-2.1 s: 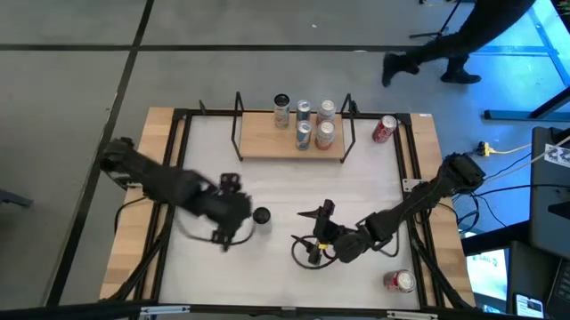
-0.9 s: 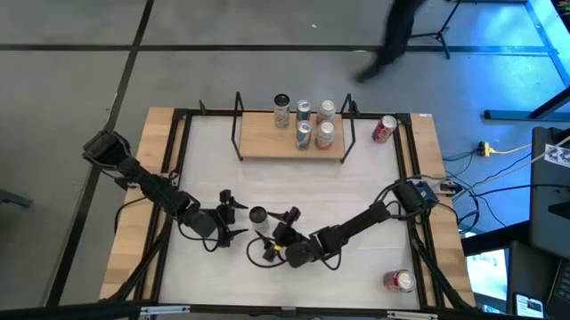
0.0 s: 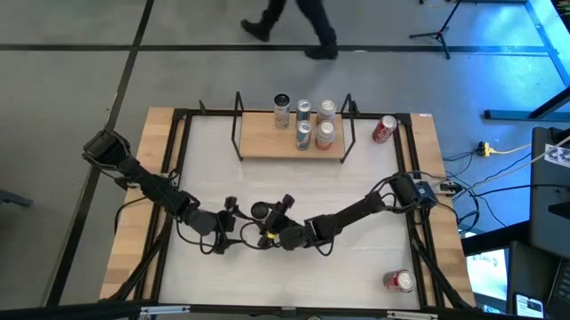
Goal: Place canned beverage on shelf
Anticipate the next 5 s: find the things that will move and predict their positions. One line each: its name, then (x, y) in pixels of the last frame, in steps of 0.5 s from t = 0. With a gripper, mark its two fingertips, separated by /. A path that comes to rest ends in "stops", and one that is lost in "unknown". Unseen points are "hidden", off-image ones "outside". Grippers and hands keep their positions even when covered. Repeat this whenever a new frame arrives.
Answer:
silver can with black lid: (260, 215) (260, 188) (266, 146) (270, 138) (272, 137) (272, 137) (275, 136) (277, 136) (279, 135) (283, 132) (284, 131)
robot's right gripper: (253, 214)/(260, 203) (249, 184)/(258, 173) (260, 142)/(271, 134) (265, 135)/(275, 127) (267, 134)/(277, 126) (267, 134)/(278, 125) (267, 133)/(281, 123) (269, 132)/(282, 122) (268, 129)/(281, 119) (269, 126)/(283, 117) (273, 126)/(287, 114)

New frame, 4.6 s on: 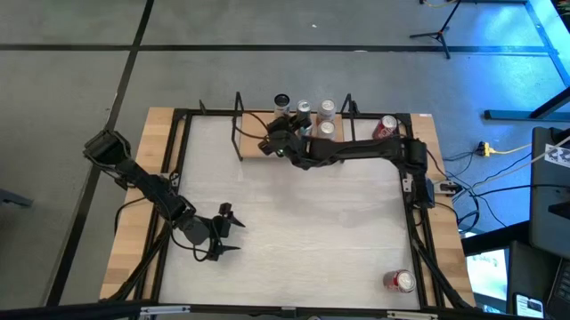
red soda can: (384, 129) (384, 129) (384, 129) (384, 129) (384, 129) (384, 129) (384, 129) (383, 128) (381, 125) (372, 144) (331, 174)
robot's left gripper: (246, 227)/(241, 248) (246, 228)/(241, 248) (247, 229)/(243, 249) (251, 222)/(248, 242) (252, 220)/(249, 241) (255, 216)/(251, 236) stops
robot's right gripper: (270, 124)/(284, 115) (275, 131)/(290, 118) (336, 143)/(353, 132) (370, 121)/(389, 116) (384, 115)/(401, 110) (379, 121)/(399, 115) (376, 126)/(396, 121) (377, 131)/(394, 127) (377, 129)/(391, 124) (374, 148)/(388, 142) (341, 180)/(351, 169)

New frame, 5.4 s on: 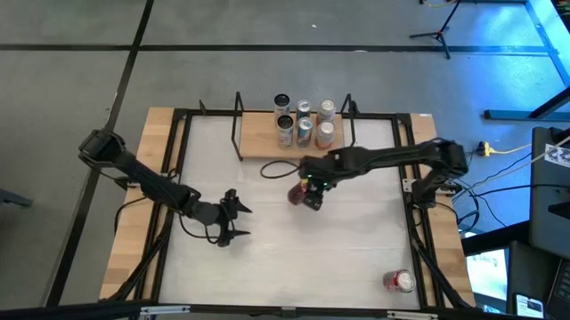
red soda can: (300, 191) (284, 193) (281, 192) (280, 192) (279, 192) (279, 193) (275, 192) stops
robot's left gripper: (253, 213)/(251, 233) (243, 210)/(243, 228) (243, 209)/(243, 228) (249, 205)/(249, 224) (262, 220)/(258, 239) (275, 214)/(271, 232) (274, 202)/(275, 219) (266, 203)/(268, 220) (261, 204)/(260, 221) (258, 191)/(257, 211) (276, 181)/(274, 200)
robot's right gripper: (308, 195)/(315, 183) (292, 196)/(297, 182) (286, 198)/(293, 183) (287, 201)/(293, 181) (299, 195)/(307, 175) (289, 181)/(300, 163) (287, 187)/(296, 169) (283, 199)/(292, 180) (288, 196)/(296, 176) (295, 212)/(303, 191) (302, 217)/(310, 198)

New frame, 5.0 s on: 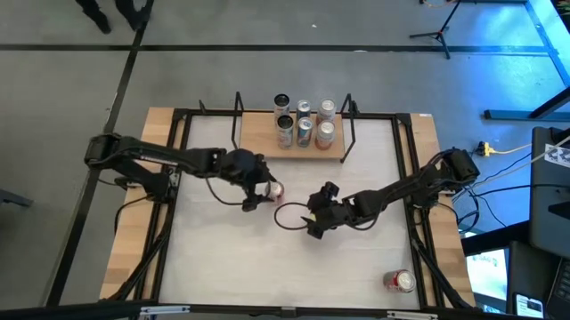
red soda can: (274, 194) (275, 194) (272, 192) (262, 186) (239, 148) (249, 121) (257, 118) stops
robot's left gripper: (276, 181)/(274, 200) (278, 181)/(277, 199) (278, 186)/(277, 201) (268, 177)/(267, 193) (239, 137)/(241, 155) (248, 109)/(252, 125) (256, 107)/(261, 120) stops
robot's right gripper: (302, 217)/(310, 198) (302, 219)/(310, 200) (302, 217)/(310, 198) (298, 211)/(304, 190) (293, 212)/(299, 192) (292, 212)/(299, 193) (290, 213)/(297, 194) stops

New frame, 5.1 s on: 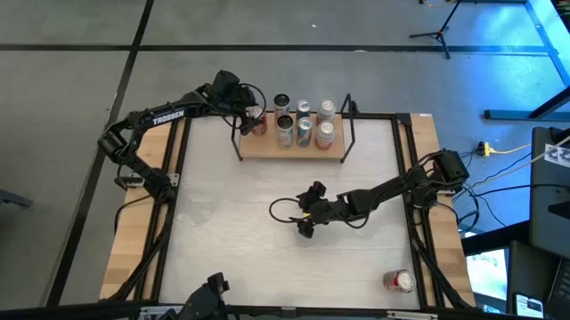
red soda can: (399, 281) (399, 281) (399, 281) (399, 281) (399, 281) (399, 281) (399, 281) (398, 281) (382, 275) (329, 244) (295, 210)
robot's left gripper: (258, 106)/(264, 122) (255, 99)/(261, 116) (251, 126)/(252, 148) (254, 194)/(247, 214) (257, 208)/(249, 230) (257, 208)/(250, 230) (257, 209)/(249, 231) (255, 214)/(246, 237) (256, 213)/(246, 236) (256, 212)/(247, 235) (248, 201)/(247, 222)
robot's right gripper: (290, 217)/(297, 198) (290, 217)/(297, 198) (287, 223)/(293, 203) (326, 247)/(334, 225) (376, 269)/(396, 256) (396, 283)/(418, 272) (395, 290)/(414, 275) (395, 289)/(414, 274) (384, 285)/(397, 273) (335, 250)/(342, 234) (303, 216)/(307, 199)

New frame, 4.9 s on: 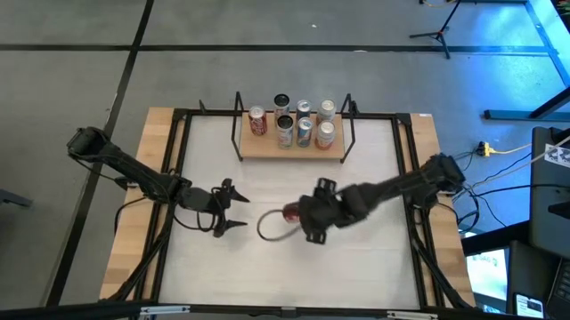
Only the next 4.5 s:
red soda can: (297, 212) (289, 201) (301, 195) (308, 197) stops
robot's right gripper: (308, 220)/(312, 203) (296, 205)/(298, 189) (314, 202)/(317, 186) (314, 206)/(317, 185) (315, 206)/(317, 189) (317, 200)/(321, 184) (314, 205)/(317, 189) (311, 191)/(319, 173) (310, 201)/(316, 183) (306, 207)/(311, 190)

